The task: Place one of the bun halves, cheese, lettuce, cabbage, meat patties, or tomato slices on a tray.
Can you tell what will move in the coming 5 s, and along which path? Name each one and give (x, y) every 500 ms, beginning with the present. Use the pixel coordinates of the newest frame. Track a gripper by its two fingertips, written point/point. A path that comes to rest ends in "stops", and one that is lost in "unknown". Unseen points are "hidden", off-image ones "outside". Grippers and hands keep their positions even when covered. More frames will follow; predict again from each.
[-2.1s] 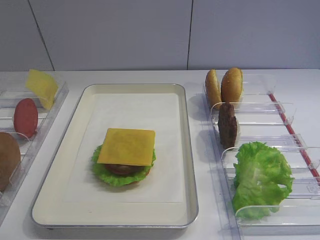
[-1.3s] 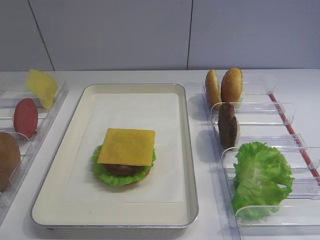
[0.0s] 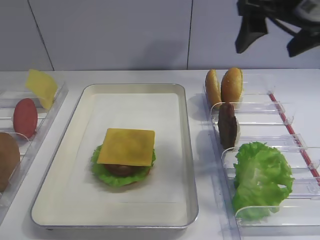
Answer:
sesame top bun half: (213, 90) (213, 90) (213, 90) (213, 90) (213, 90) (213, 90) (214, 90) (214, 90) (214, 86) (215, 75) (195, 60)
robot's right gripper: (241, 48)/(278, 50) (195, 56)/(227, 57) (192, 69)/(221, 69) (193, 77)/(221, 76) (196, 81)/(218, 79) (200, 83)/(220, 81) (207, 84)/(219, 83) (207, 86)/(217, 85) (208, 79)/(219, 79) (209, 67)/(220, 66) (188, 48)/(198, 48)

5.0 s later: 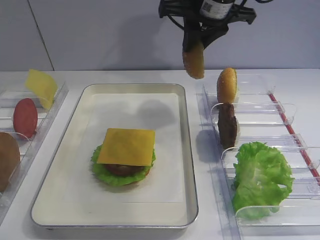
sesame top bun half: (194, 58) (148, 47) (121, 65) (104, 96) (112, 114) (123, 116) (120, 130) (118, 121) (121, 134) (122, 136) (123, 137)
robot's right gripper: (185, 48)/(195, 48) (142, 30)/(152, 34) (123, 56)/(132, 60) (107, 84)/(114, 90) (115, 103)/(121, 111) (128, 101)/(134, 108) (124, 116)/(130, 124) (123, 106)/(129, 115) (125, 120)/(131, 128) (127, 123)/(133, 130) (127, 123)/(134, 131)

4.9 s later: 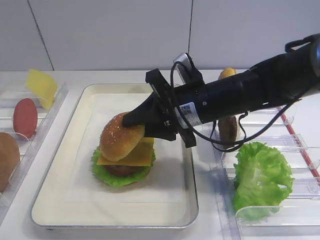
sesame top bun half: (122, 136) (126, 139) (127, 142) (128, 143) (126, 143) (123, 144) stops
robot's right gripper: (127, 122)/(133, 131) (128, 127)/(138, 137) (130, 130)/(141, 140) (135, 136)/(148, 145) (137, 135)/(154, 146) (136, 132)/(153, 142) (142, 134)/(160, 144) (155, 100)/(172, 112) (174, 100)/(197, 105) (234, 67)/(262, 62) outside

